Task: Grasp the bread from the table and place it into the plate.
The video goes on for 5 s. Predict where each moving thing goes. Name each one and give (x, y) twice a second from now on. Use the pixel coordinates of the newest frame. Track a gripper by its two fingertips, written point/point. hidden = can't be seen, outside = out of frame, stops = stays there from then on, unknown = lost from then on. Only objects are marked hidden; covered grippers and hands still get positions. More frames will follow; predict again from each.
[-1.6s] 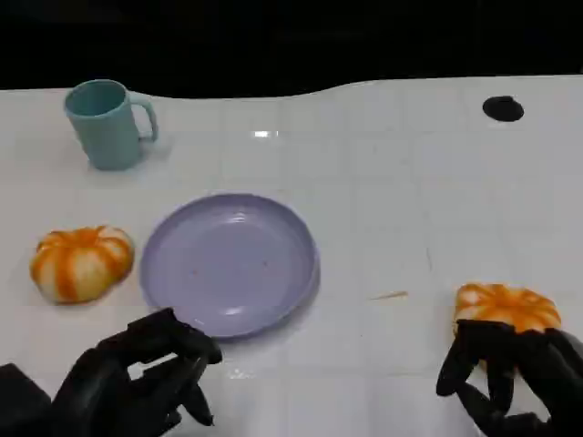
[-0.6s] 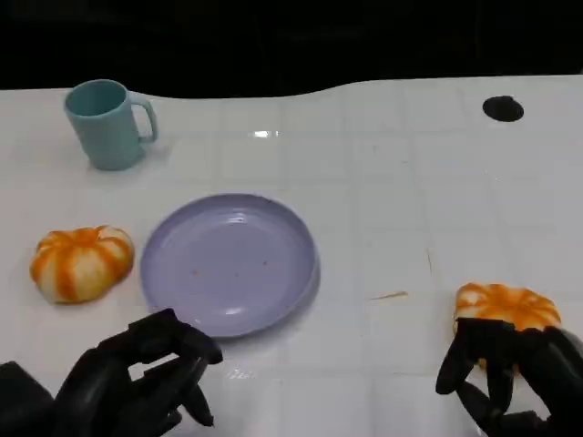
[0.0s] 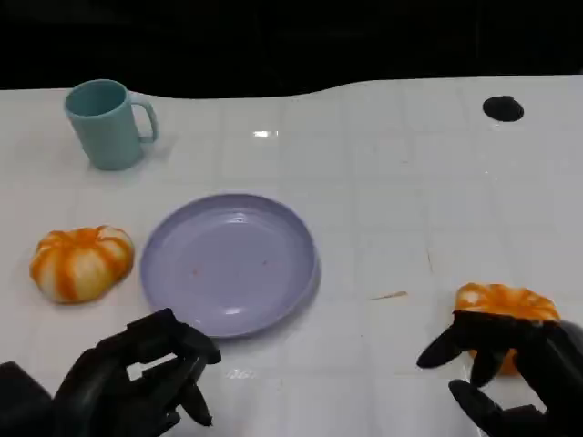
orange-striped bread bun: (507, 328) (507, 328) (507, 328) (507, 328) (507, 328) (506, 325) (505, 311) (503, 297) (507, 290) (502, 280) (467, 241)
right gripper: (452, 383)/(419, 364) (480, 392)/(432, 338) (507, 401)/(444, 311) (526, 394)/(458, 298) (524, 383)/(463, 298) (513, 377)/(456, 294) (513, 359)/(460, 283) (513, 340)/(463, 271) (506, 333)/(472, 276) (500, 322)/(470, 265) (460, 284)/(436, 231)

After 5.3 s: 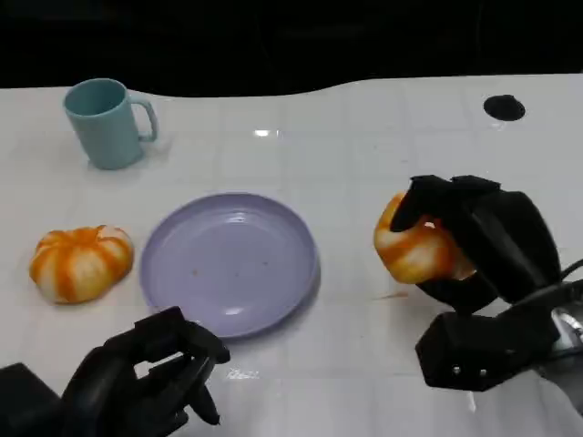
orange-striped bread bun: (424, 237) (350, 231) (293, 231) (260, 238) (224, 273) (210, 288) stops
right gripper: (417, 283)/(393, 229) (346, 274)/(318, 223) (294, 273)/(260, 223) (261, 273)/(222, 220) (238, 269)/(205, 199) (250, 273)/(220, 191) (283, 283)/(253, 201) (329, 299)/(302, 265) (398, 324)/(376, 330) (424, 341)/(402, 346) (451, 358)/(428, 363)

